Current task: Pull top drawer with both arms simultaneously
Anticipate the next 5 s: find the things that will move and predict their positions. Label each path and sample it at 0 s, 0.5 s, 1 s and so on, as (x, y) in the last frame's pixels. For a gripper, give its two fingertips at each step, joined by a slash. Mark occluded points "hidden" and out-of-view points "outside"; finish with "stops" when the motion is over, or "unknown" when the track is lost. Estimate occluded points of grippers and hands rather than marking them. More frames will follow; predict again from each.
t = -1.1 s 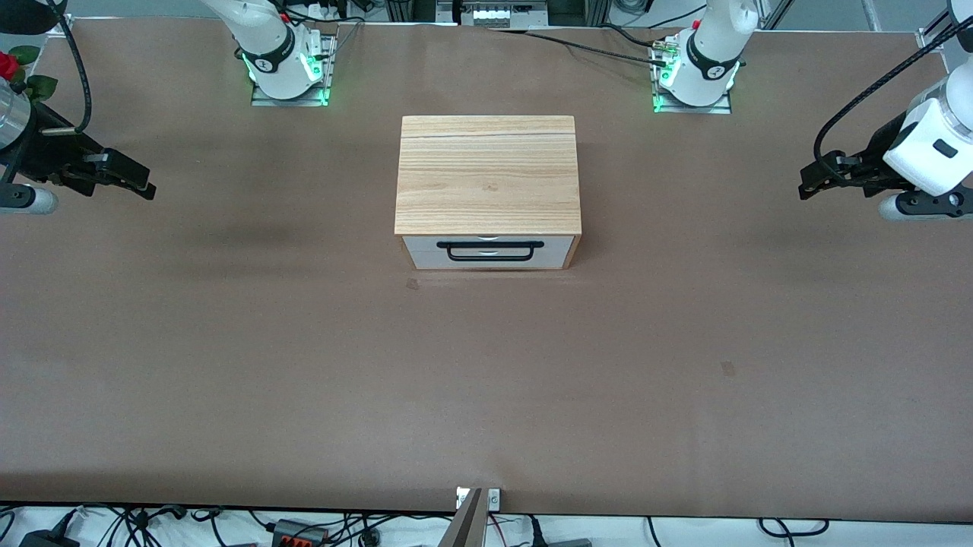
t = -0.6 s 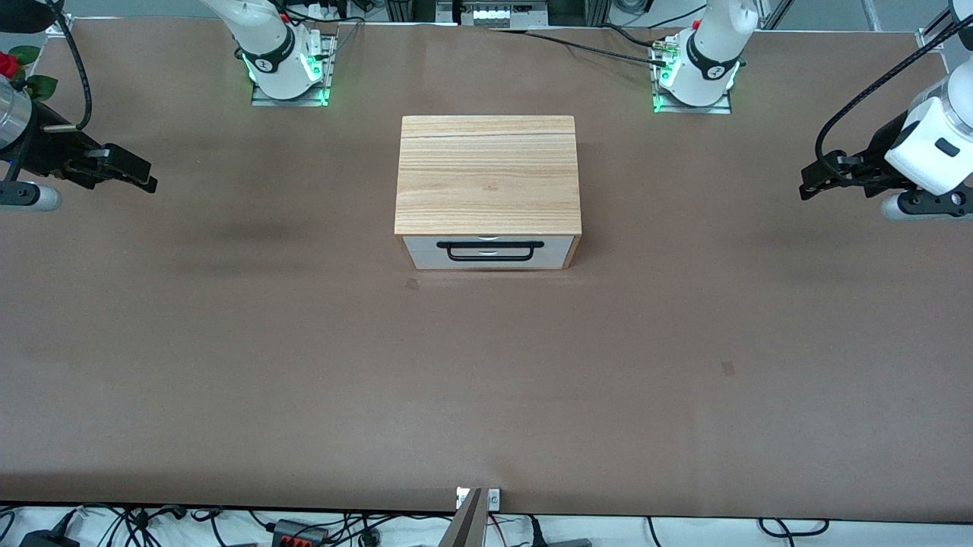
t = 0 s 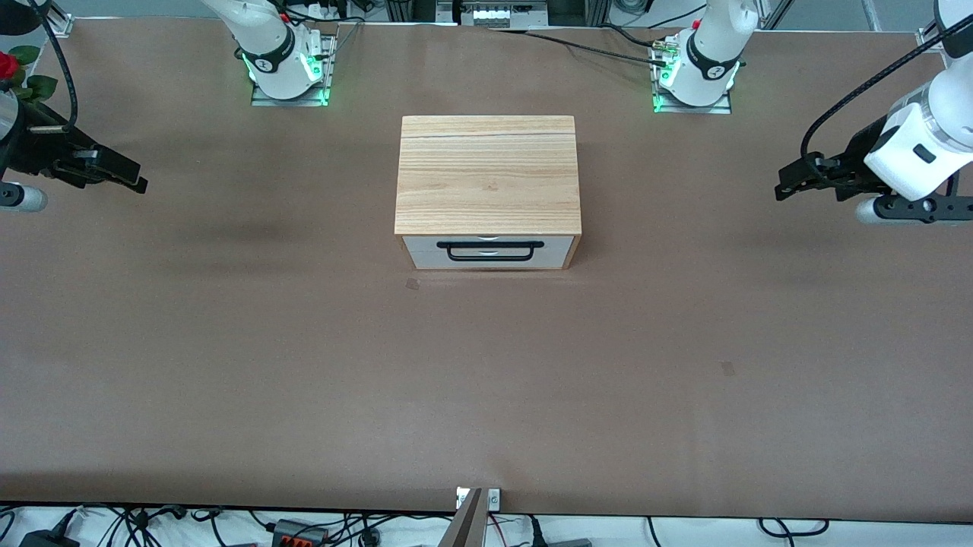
white-front wooden top drawer with black handle: (488, 191) (488, 191) (488, 191) (488, 191) (488, 191) (488, 191) (488, 191) (488, 191) (488, 193) (488, 205) (488, 217)
robot's left gripper: (779, 195)/(835, 196) (729, 215)/(777, 218) (674, 246)/(712, 249) (615, 274)/(635, 284) (557, 267)/(567, 281) (537, 260)/(540, 273) (524, 251)/(525, 262) (521, 251)/(522, 257) (519, 252)/(520, 255) (519, 258)/(519, 261) (519, 279)/(519, 282)
robot's right gripper: (86, 183)/(141, 187) (89, 183)/(144, 187) (179, 208)/(227, 206) (309, 237)/(336, 234) (406, 261)/(422, 251) (441, 271)/(448, 257) (452, 260)/(456, 251) (456, 252)/(457, 248) (456, 253)/(456, 249) (455, 258)/(456, 255) (454, 278)/(455, 275)

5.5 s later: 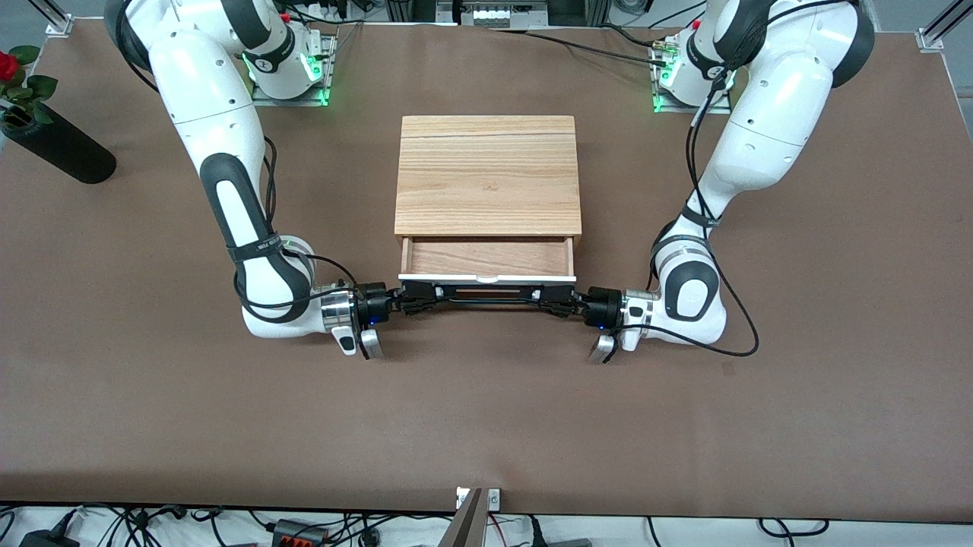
robot's left gripper: (519, 295)/(519, 298) (521, 299)/(521, 304) (531, 308)/(532, 323) (554, 325)/(560, 342) (612, 328)/(633, 351) (695, 298)/(731, 326) (775, 276)/(825, 298) (835, 256)/(900, 271) (804, 226)/(865, 234) (798, 211)/(858, 219) (793, 211)/(854, 219)
robot's right gripper: (454, 294)/(455, 291) (450, 301)/(452, 295) (438, 316)/(441, 300) (387, 324)/(400, 304) (276, 312)/(308, 295) (181, 257)/(231, 249) (57, 204)/(120, 201) (74, 191)/(130, 191) (69, 180)/(125, 181) stops

